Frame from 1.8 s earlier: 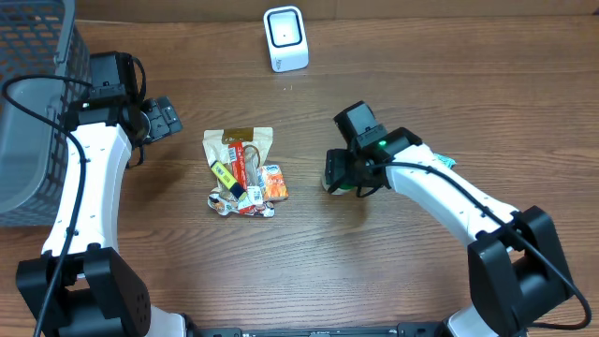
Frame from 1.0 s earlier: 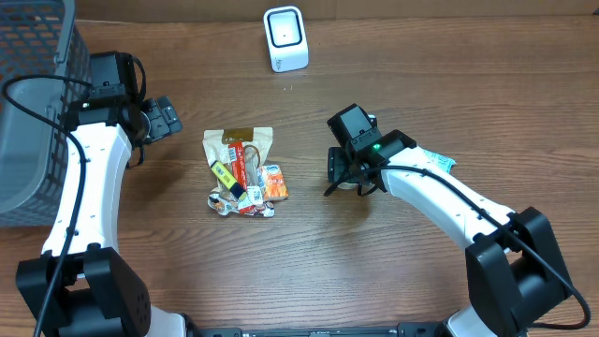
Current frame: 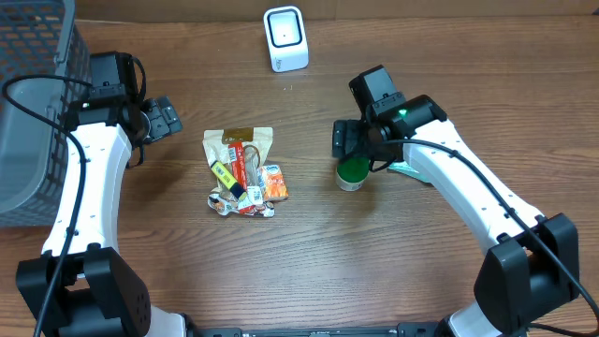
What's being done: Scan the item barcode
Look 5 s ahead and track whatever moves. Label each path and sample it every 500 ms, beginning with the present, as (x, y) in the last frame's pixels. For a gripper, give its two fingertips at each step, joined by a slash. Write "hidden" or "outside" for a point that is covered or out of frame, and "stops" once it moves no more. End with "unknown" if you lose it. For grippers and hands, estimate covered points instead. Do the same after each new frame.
white jar with green lid: (351, 173) (351, 173) (351, 173) (351, 173) (351, 173) (351, 173) (351, 174) (351, 174) (337, 171) (315, 162) (313, 161)
robot's right gripper: (336, 149)/(376, 150) (333, 171)/(371, 167) (331, 182)/(369, 176) (334, 180)/(371, 174) (332, 181)/(374, 174) (338, 179)/(368, 175) (336, 177)/(368, 173) (339, 178)/(367, 175) (324, 172)/(350, 175) (304, 155)/(322, 170) (300, 151)/(316, 173)

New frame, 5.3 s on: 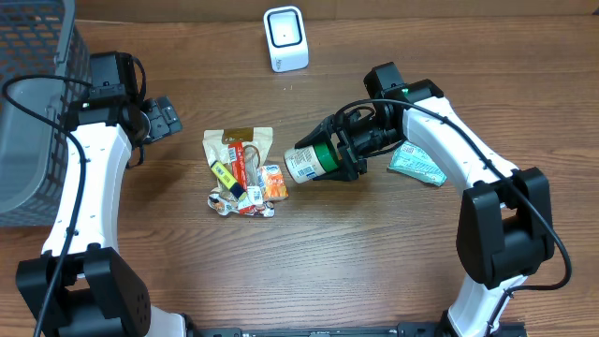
white jar with green lid: (311, 162) (311, 162) (312, 164) (313, 164) (323, 159) (340, 143) (359, 97) (338, 45) (307, 19) (287, 11) (283, 9)
robot's right gripper: (298, 151)/(313, 176) (297, 152)/(312, 178) (298, 154)/(313, 181) (298, 154)/(313, 181) (312, 151)/(331, 172) (330, 140)/(350, 156) (347, 88)/(376, 100) (324, 44)/(356, 49) (291, 21)/(321, 24) (275, 14)/(302, 17) (272, 12)/(297, 14)

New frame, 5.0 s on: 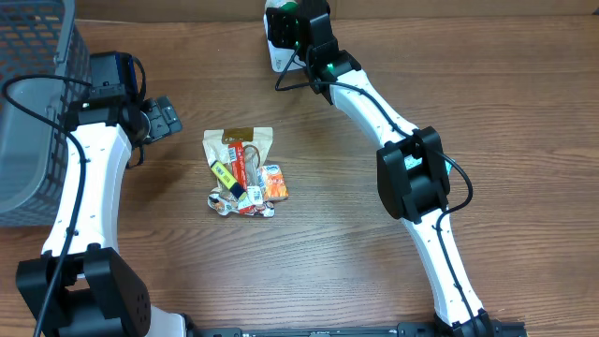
white jar with green lid: (283, 9) (285, 4) (286, 3) (290, 2) hidden (387, 155) (391, 175) (397, 164) (410, 152) stops
teal packet: (421, 163) (421, 163) (421, 163) (421, 163) (421, 163) (422, 163) (423, 165) (426, 164) (439, 162) stops
robot's right gripper: (272, 12)/(297, 14) (277, 9)/(302, 9) (276, 6)/(302, 5) outside (354, 78)/(387, 76) (376, 163)/(405, 161) (379, 181)/(407, 178) (385, 168)/(413, 166) (398, 156)/(425, 158) (396, 150)/(423, 153) (396, 151)/(424, 153)

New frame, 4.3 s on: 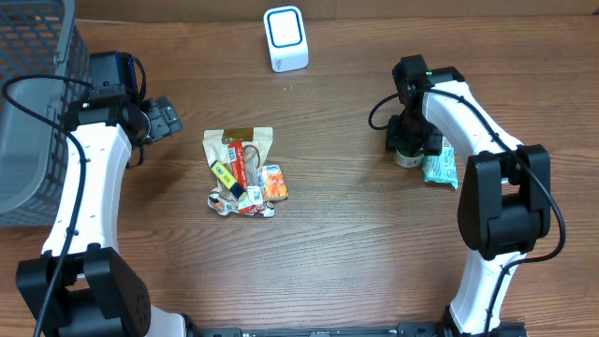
robot's right gripper: (396, 151)/(423, 152) (396, 151)/(424, 153) (392, 153)/(429, 156) (391, 136)/(435, 140) (358, 126)/(382, 130) (291, 145)/(310, 143) (267, 173)/(284, 170) (260, 178)/(275, 174) (258, 183)/(276, 178) (264, 189)/(280, 183) (270, 186)/(278, 183)

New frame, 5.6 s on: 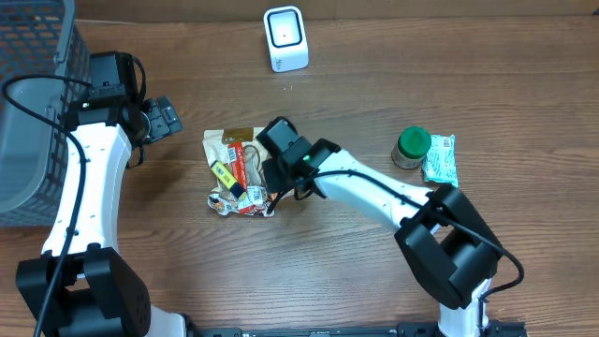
small orange packet: hidden (278, 183) (276, 183) (276, 183) (293, 168) (297, 163) (310, 150) (321, 138) (320, 133) stops
robot's right gripper: (274, 178)/(285, 174) (283, 179)/(292, 176) (282, 184)/(294, 181) (285, 186)/(292, 184) (303, 177)/(303, 177) (305, 162)/(305, 162) (314, 155)/(314, 155) (338, 131)/(338, 131) (330, 136)/(330, 136) stops

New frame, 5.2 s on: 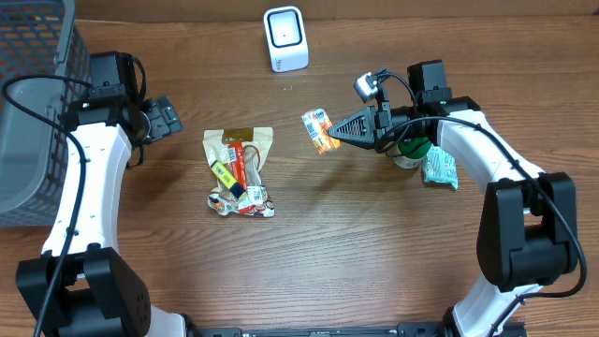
small orange packet: (320, 131) (325, 149) (332, 87) (339, 25) (324, 1) hidden hidden hidden hidden hidden (374, 154)
robot's right gripper: (330, 135)/(330, 135) (333, 152)/(333, 152) (342, 126)/(342, 126) (354, 21)/(354, 21) outside (299, 8)/(299, 8) (301, 25)/(301, 25) (301, 23)/(301, 23) (315, 10)/(315, 10) (376, 93)/(376, 93) (380, 156)/(380, 156)

